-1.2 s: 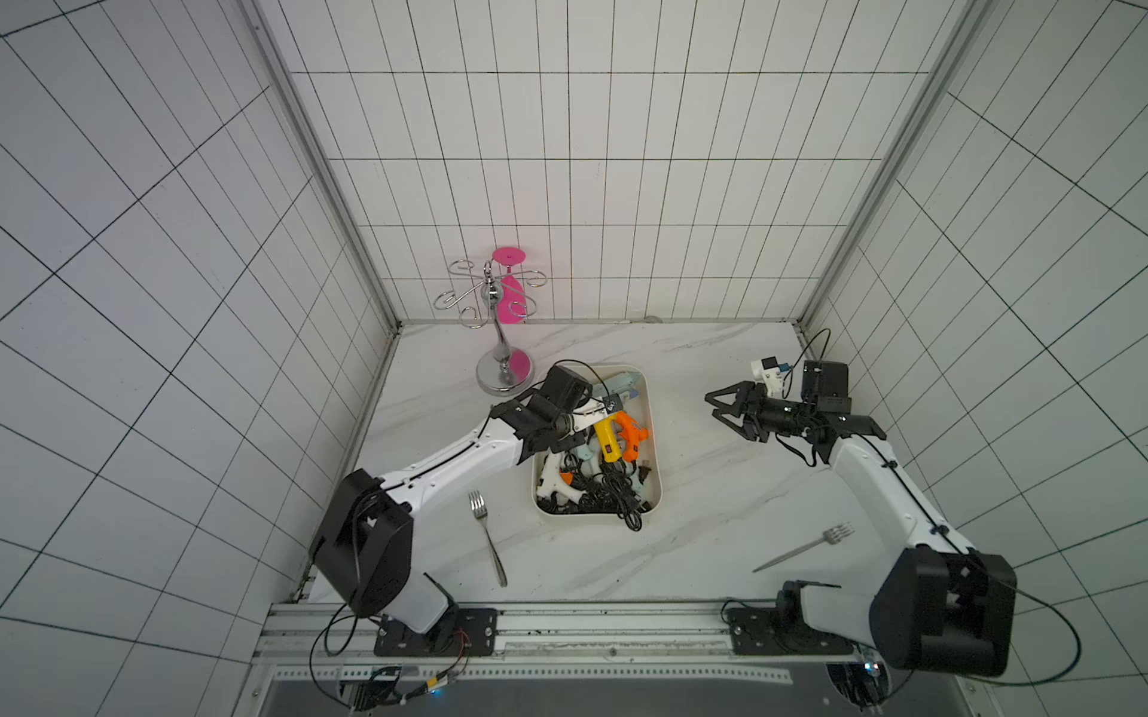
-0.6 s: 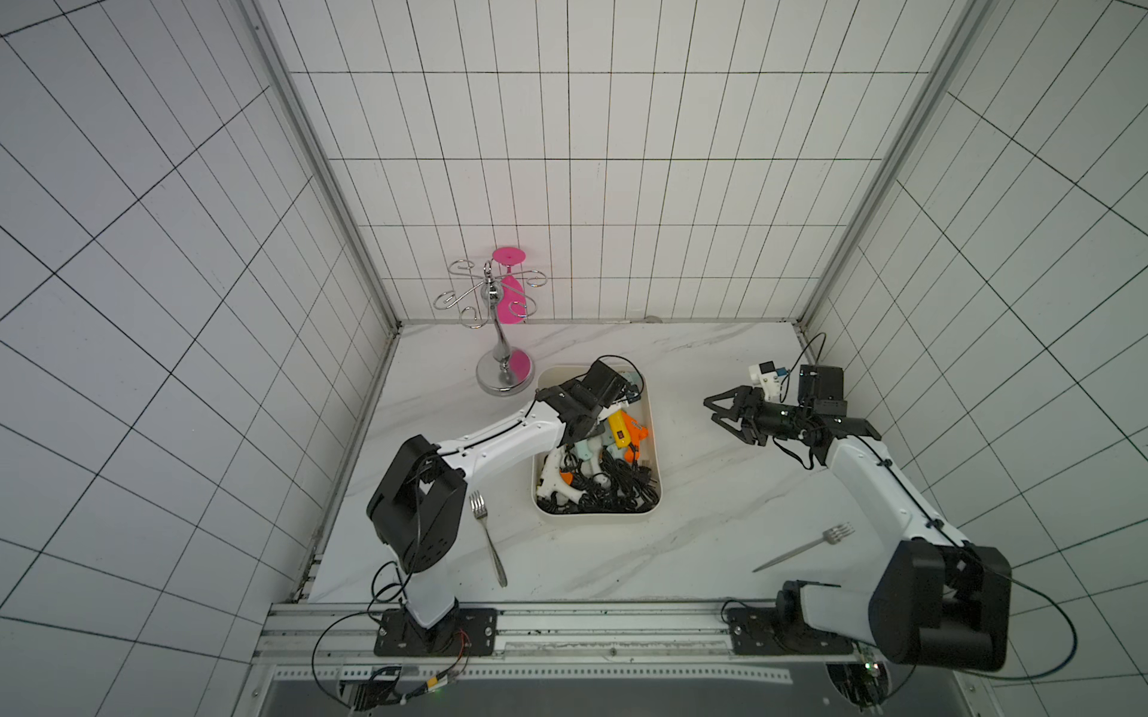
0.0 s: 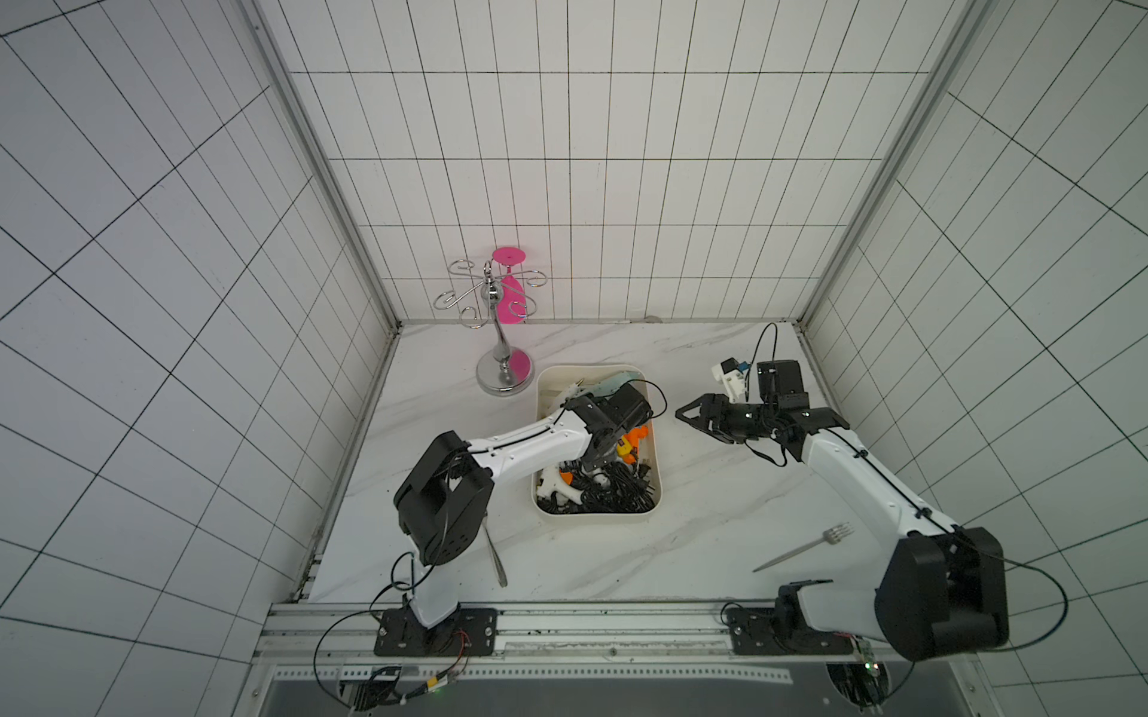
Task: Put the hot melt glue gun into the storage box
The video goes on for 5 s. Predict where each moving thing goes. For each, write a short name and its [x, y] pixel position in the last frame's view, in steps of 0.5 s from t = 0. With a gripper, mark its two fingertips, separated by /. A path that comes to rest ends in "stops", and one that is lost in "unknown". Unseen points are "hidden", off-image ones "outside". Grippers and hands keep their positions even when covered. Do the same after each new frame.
yellow hot glue gun: [617, 439] [611, 431] [605, 425] [586, 443] [583, 448] stops
robot's left gripper: [575, 409]/[591, 450] [569, 383]/[603, 419] [502, 392]/[546, 394] [503, 399]/[545, 397] [571, 414]/[607, 422] [573, 425]/[605, 433] [562, 416]/[602, 426] [454, 380]/[499, 374] [426, 418]/[468, 407] [440, 410]/[482, 405] [432, 408]/[474, 400]
robot's right gripper: [677, 413]/[691, 422] [667, 411]/[679, 417] [607, 391]/[617, 391] [614, 448]/[624, 444] [622, 391]/[634, 390] [606, 402]/[615, 403] [615, 368]/[633, 368] [730, 397]/[774, 404] [770, 393]/[815, 405] [745, 414]/[786, 419] [749, 409]/[791, 415]

